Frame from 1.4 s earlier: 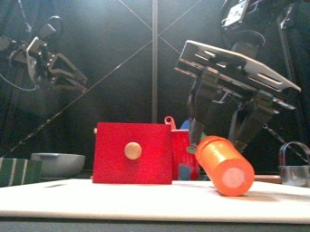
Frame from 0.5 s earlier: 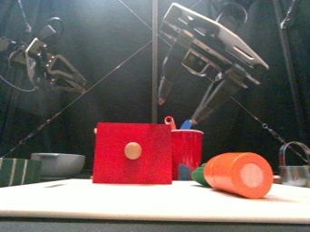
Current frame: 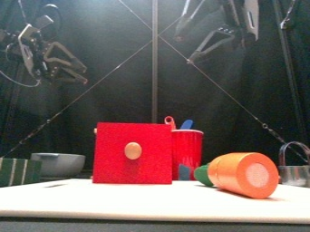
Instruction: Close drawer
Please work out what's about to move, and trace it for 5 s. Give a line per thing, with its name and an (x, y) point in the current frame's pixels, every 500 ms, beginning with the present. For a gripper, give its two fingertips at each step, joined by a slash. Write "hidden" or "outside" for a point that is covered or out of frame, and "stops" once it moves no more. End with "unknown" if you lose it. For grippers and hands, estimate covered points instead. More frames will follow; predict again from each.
orange toy carrot: (239, 175) (236, 175) (232, 175) stops
red drawer with wooden knob: (133, 153) (133, 153) (133, 153) (133, 153) (133, 153) (133, 153) (137, 153) (142, 152) (138, 151) (134, 151) (134, 152)
left gripper: (86, 70)/(87, 82) (87, 66)/(87, 78) (87, 61)/(88, 74) (88, 72)/(88, 82) (86, 104)/(83, 109) (87, 130)/(84, 134) (100, 140)/(97, 144) (103, 140)/(100, 144) (103, 138)/(100, 142) (102, 135)/(99, 139) (101, 138)/(98, 142)
right gripper: (177, 40)/(189, 62) (187, 48)/(195, 67) (197, 56)/(202, 72) (201, 85)/(203, 94) (192, 130)/(195, 132) (179, 146)/(183, 148) (167, 149)/(171, 151) (162, 149)/(166, 151) stops

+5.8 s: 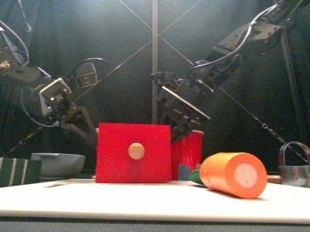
red drawer with wooden knob: (134, 153) (134, 153) (133, 154) (132, 154) (131, 154) (131, 154) (131, 154) (132, 154) (133, 154) (132, 155) (127, 155)
left gripper: (101, 144)/(98, 148) (100, 139)/(97, 143) (97, 132)/(94, 136) (93, 123)/(90, 126) (92, 117)/(88, 120) (105, 125)/(101, 127) (119, 133)/(114, 133) (125, 138)/(120, 138) (127, 141)/(122, 141) (129, 143)/(124, 143) (128, 145)/(123, 145)
right gripper: (160, 148)/(163, 150) (159, 148)/(163, 150) (162, 145)/(166, 147) (171, 139)/(175, 141) (175, 133)/(179, 135) (162, 129)/(167, 132) (148, 125)/(154, 128) (142, 131)/(147, 134) (139, 143)/(143, 146) (135, 153)/(138, 155) (126, 153)/(129, 156)

